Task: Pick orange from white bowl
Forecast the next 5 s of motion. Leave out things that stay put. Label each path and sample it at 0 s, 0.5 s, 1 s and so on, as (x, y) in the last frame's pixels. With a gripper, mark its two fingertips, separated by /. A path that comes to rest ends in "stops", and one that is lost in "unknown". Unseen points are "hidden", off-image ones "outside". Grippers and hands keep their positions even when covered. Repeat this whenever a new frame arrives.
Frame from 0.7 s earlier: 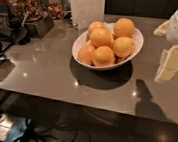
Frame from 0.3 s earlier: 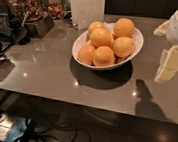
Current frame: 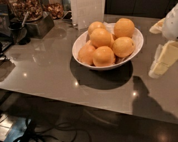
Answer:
robot gripper: (152, 75)/(151, 31) (135, 55)/(134, 19) (128, 48)/(128, 14) (124, 46)/(124, 14) (118, 46)/(117, 16) (113, 43)/(114, 20) (110, 40)/(110, 26) (105, 40)/(105, 25) (100, 39)/(99, 24) (99, 42)/(99, 27) (99, 45)/(101, 31)

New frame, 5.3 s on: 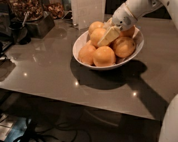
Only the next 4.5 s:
orange: (100, 38) (100, 38) (100, 38) (101, 37) (103, 30) (107, 24) (113, 26) (117, 28) (119, 33) (119, 33)
robot gripper: (100, 45)/(101, 31) (99, 45)/(101, 31) (99, 45)/(101, 31) (100, 44)/(102, 30) (103, 38)/(103, 22) (107, 33)/(107, 16) (112, 35)/(111, 17) (116, 37)/(115, 20) (118, 42)/(117, 24) (118, 41)/(117, 24)

